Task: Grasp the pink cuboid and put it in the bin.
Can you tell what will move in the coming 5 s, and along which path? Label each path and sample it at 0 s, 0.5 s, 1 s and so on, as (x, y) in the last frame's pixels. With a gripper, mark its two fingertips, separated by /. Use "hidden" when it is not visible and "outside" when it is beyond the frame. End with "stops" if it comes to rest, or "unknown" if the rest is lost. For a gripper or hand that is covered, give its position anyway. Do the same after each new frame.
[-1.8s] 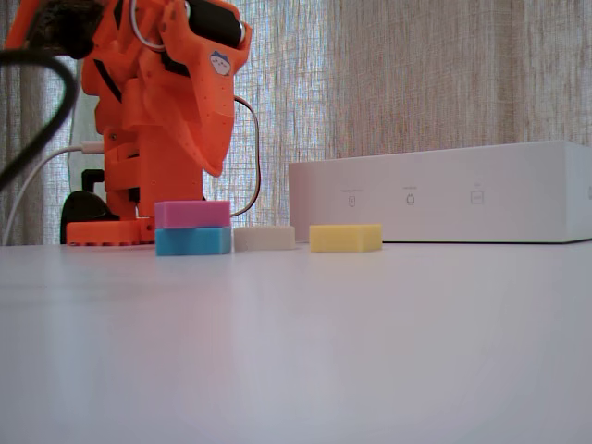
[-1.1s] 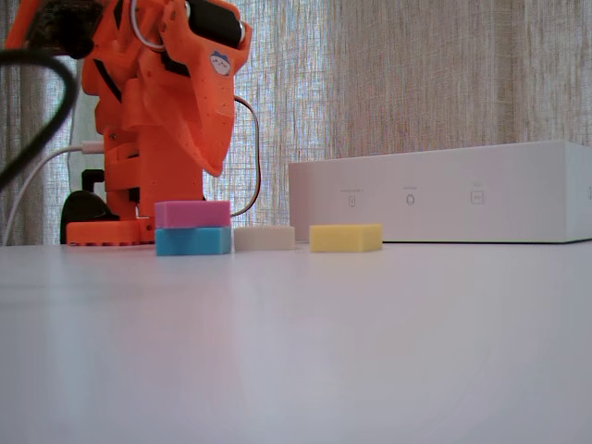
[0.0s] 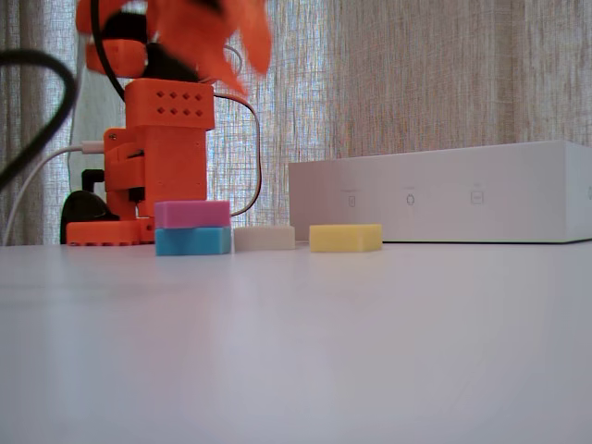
orange gripper: (246, 94)/(263, 74) (223, 104)/(263, 77) (198, 128)/(254, 97) (173, 198)/(214, 170) (175, 216)/(210, 195) (176, 221)/(211, 200) (176, 217)/(213, 193) (176, 217)/(212, 194) (177, 219)/(210, 202) (180, 220)/(201, 212) (180, 219)/(197, 211)

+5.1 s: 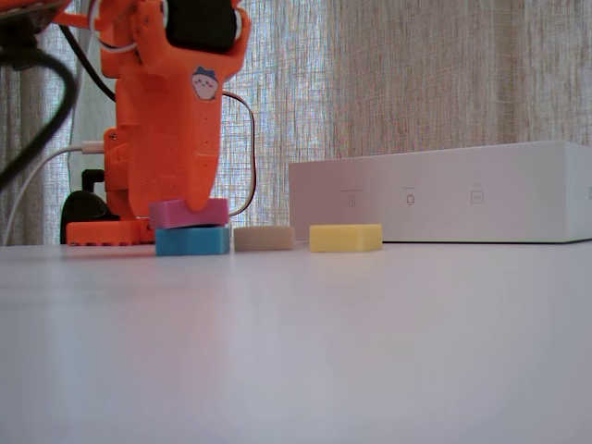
pink cuboid: (189, 213) (313, 0) (354, 102) hidden hidden hidden hidden hidden hidden hidden hidden
orange gripper: (180, 218)/(196, 210) outside outside (377, 154)/(466, 92) outside (195, 159)/(225, 114) (202, 179)/(206, 176) stops

